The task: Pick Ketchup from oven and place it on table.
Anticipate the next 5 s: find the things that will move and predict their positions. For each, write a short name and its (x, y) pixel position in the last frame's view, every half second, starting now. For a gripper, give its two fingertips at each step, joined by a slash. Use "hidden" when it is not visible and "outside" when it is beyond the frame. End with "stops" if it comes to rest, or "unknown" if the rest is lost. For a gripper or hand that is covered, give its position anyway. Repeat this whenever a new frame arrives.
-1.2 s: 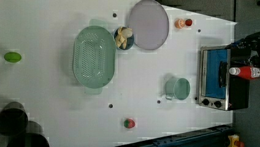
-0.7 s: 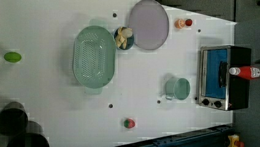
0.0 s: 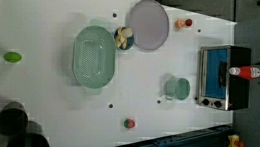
black robot gripper: outside outside (253, 70)/(252, 86) (252, 69)/(252, 84) (250, 68)/(251, 81) (227, 66)/(230, 78) (205, 64)/(210, 75) (182, 62)/(189, 72) (172, 69)/(180, 78) (167, 66)/(176, 78) (200, 50)/(210, 66)

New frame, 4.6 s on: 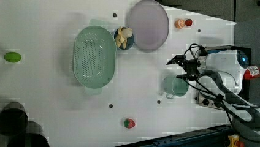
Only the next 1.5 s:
black robot gripper: (166, 64)/(176, 77) (205, 48)/(215, 64) (238, 32)/(245, 53) (242, 34)/(249, 55)

